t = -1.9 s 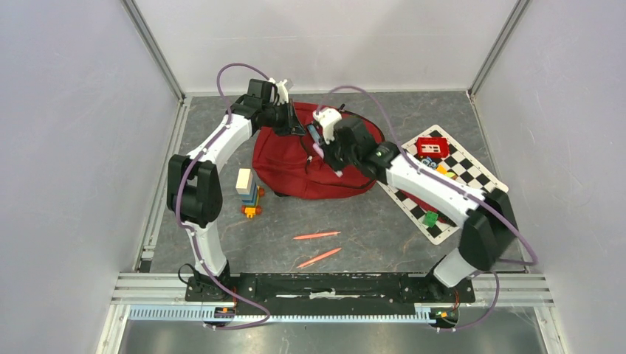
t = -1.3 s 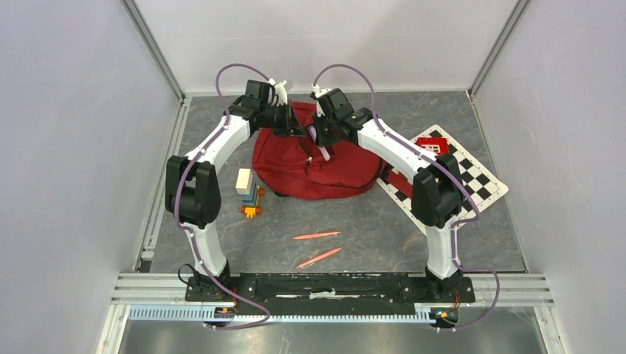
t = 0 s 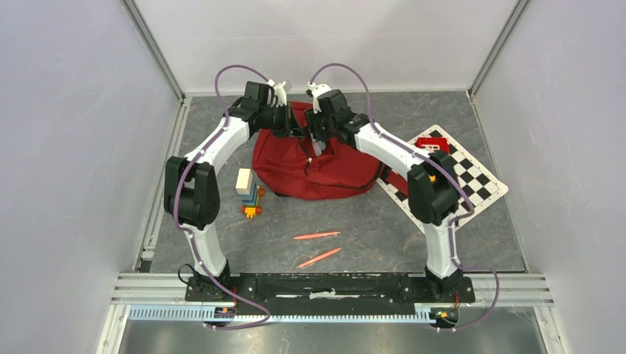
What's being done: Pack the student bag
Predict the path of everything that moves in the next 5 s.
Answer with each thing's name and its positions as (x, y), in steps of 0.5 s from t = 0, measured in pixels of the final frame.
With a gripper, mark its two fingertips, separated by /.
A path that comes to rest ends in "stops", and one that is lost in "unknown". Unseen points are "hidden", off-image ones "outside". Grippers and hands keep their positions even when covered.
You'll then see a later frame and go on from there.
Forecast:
orange pen: (317, 236) (317, 236) (317, 236) (317, 236) (318, 235) (319, 234) (325, 193) (323, 155) (319, 145) (312, 142) (311, 143)
robot's right gripper: (309, 134)/(319, 131) (311, 165)/(319, 152) (310, 227)/(313, 215) (313, 241)/(315, 229) (315, 241)/(316, 233) (316, 237)/(316, 237) (320, 198)/(320, 198) (321, 147)/(321, 147) (321, 149)/(321, 149) (308, 133)/(308, 133) (308, 135)/(308, 135)

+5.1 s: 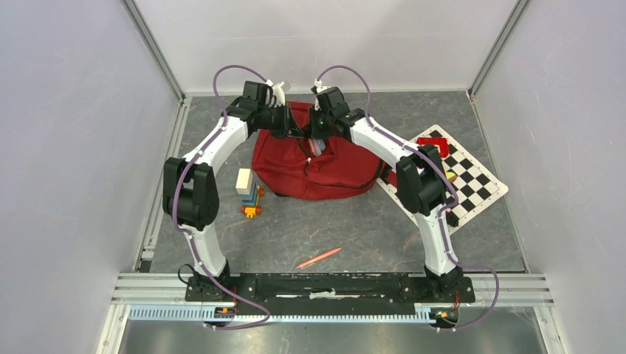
orange pen: (319, 258) (319, 258) (319, 258) (319, 258) (319, 258) (319, 258) (322, 233) (326, 180) (326, 154) (325, 146) (318, 143)
robot's right gripper: (308, 136)/(309, 136) (308, 134)/(312, 133) (314, 159)/(318, 154) (318, 239)/(321, 228) (318, 262)/(318, 249) (319, 262)/(319, 253) (319, 252)/(319, 252) (329, 175)/(329, 175) (318, 141)/(318, 141) (324, 148)/(324, 148) (308, 139)/(308, 139)

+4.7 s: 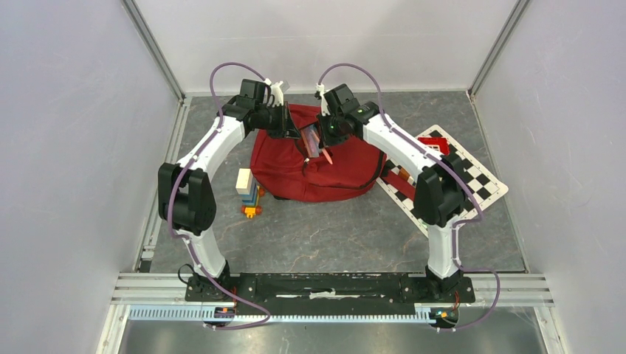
robot's left gripper: (300, 136)/(300, 136) (301, 137)/(301, 137) (298, 137)/(307, 135) (290, 145)/(306, 146) (293, 181)/(303, 182) (299, 178)/(306, 178) (307, 176)/(310, 176) (307, 168)/(307, 168) (305, 163)/(305, 163) (305, 160)/(305, 160) (311, 148)/(311, 148)
robot's right gripper: (321, 146)/(321, 146) (306, 137)/(306, 137) (305, 133)/(312, 132) (322, 127)/(334, 123) (338, 156)/(349, 154) (333, 162)/(344, 160) (327, 164)/(338, 160) (321, 178)/(331, 172) (308, 175)/(318, 168) (307, 166)/(307, 166) (310, 167)/(310, 167)

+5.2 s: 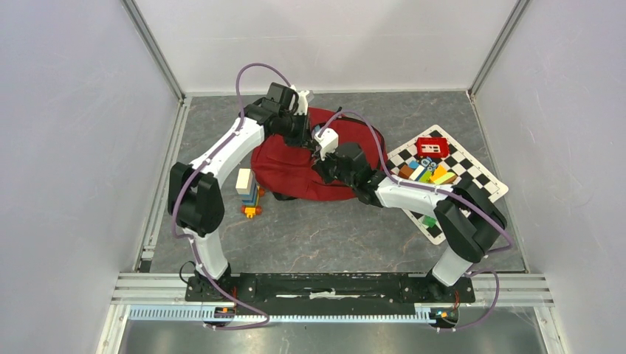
robot's left gripper: (314, 147)/(314, 147) (312, 121)/(312, 121) (293, 142)/(305, 144) (261, 146)/(284, 143) (251, 149)/(274, 144) (252, 149)/(276, 145) (286, 160)/(307, 166) (308, 172)/(322, 179) (314, 172)/(315, 172) (311, 173)/(311, 173) (307, 173)/(307, 173)
robot's right gripper: (312, 168)/(312, 168) (315, 179)/(315, 179) (316, 174)/(326, 165) (297, 152)/(303, 145) (297, 165)/(302, 158) (300, 166)/(300, 166) (316, 155)/(316, 155) (318, 152)/(318, 152) (320, 151)/(320, 151) (321, 147)/(321, 147) (317, 142)/(317, 142)

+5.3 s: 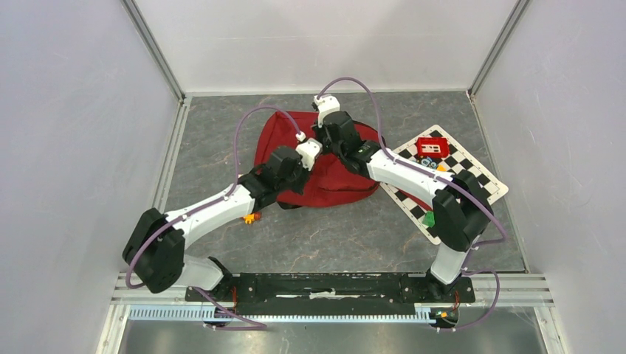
robot's left gripper: (309, 178)/(309, 178) (307, 173)/(320, 179) (309, 162)/(322, 164) (317, 160)/(317, 160) (312, 175)/(312, 175) (311, 182)/(311, 182) (314, 163)/(327, 168) (308, 150)/(325, 154) (311, 147)/(323, 150) (324, 155)/(324, 155) (317, 170)/(317, 170)
robot's right gripper: (317, 137)/(317, 137) (319, 130)/(319, 130) (320, 132)/(320, 132) (320, 133)/(320, 133) (319, 133)/(319, 133) (320, 121)/(320, 121) (318, 116)/(318, 116) (318, 117)/(318, 117) (319, 117)/(319, 117) (321, 118)/(321, 118) (326, 122)/(326, 122)

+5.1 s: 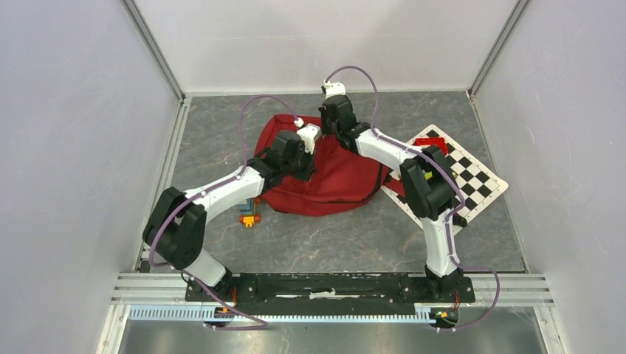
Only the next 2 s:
robot's left gripper: (317, 171)/(317, 171) (315, 172)/(315, 172) (298, 164)/(319, 170) (237, 134)/(260, 127) (197, 126)/(223, 114)
robot's right gripper: (326, 121)/(326, 121) (322, 123)/(322, 123) (324, 117)/(342, 112) (391, 131)/(412, 129) (431, 140)/(458, 143)

